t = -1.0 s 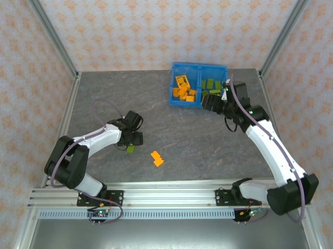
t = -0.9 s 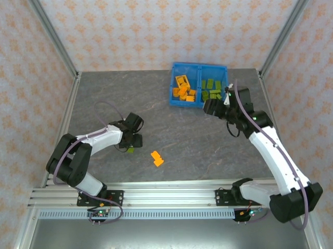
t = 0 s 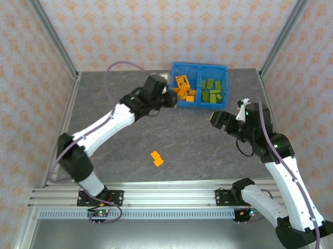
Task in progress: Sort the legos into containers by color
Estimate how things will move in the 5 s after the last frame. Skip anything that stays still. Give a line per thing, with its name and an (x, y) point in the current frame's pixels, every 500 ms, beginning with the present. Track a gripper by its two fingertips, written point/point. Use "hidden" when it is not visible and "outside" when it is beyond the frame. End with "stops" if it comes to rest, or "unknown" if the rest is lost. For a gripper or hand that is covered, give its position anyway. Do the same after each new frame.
orange lego brick: (156, 155) (156, 155) (156, 155) (156, 155) hidden hidden hidden hidden hidden hidden (176, 87)
robot's left gripper: (171, 97)/(175, 97) (207, 81)/(211, 81) (204, 80)/(215, 80) (177, 64)/(197, 66) (129, 109)/(147, 124) (119, 144)/(127, 167) (120, 148)/(126, 171) (126, 141)/(135, 164) (128, 128)/(144, 141) (125, 130)/(142, 140) (133, 136)/(144, 156)
robot's right gripper: (213, 117)/(226, 122) (218, 122)/(231, 128) (219, 124)/(231, 131) (214, 129)/(227, 136) (177, 145)/(191, 145) (152, 159)/(165, 153) (154, 159)/(160, 155) (158, 131)/(163, 130) (178, 86)/(182, 86) (175, 80)/(184, 81) (172, 105)/(186, 103)

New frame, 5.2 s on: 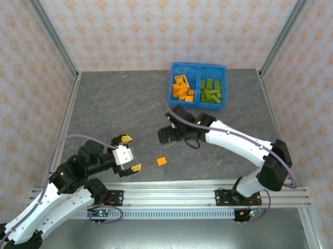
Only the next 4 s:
orange lego brick: (162, 161) (162, 161) hidden hidden hidden hidden (190, 85) stops
robot's left gripper: (133, 141)/(141, 163) (135, 149)/(138, 172) (134, 150)/(138, 172) (134, 139)/(145, 159) (135, 114)/(154, 124) (137, 115)/(155, 124) (120, 114)/(142, 118) (97, 124)/(117, 123) (96, 121)/(115, 119)
robot's right gripper: (163, 136)/(179, 132) (154, 163)/(171, 156) (158, 163)/(166, 160) (163, 137)/(170, 136) (176, 88)/(183, 89) (184, 73)/(191, 75) (183, 72)/(197, 75) (224, 106)/(245, 112) (234, 124)/(252, 130)

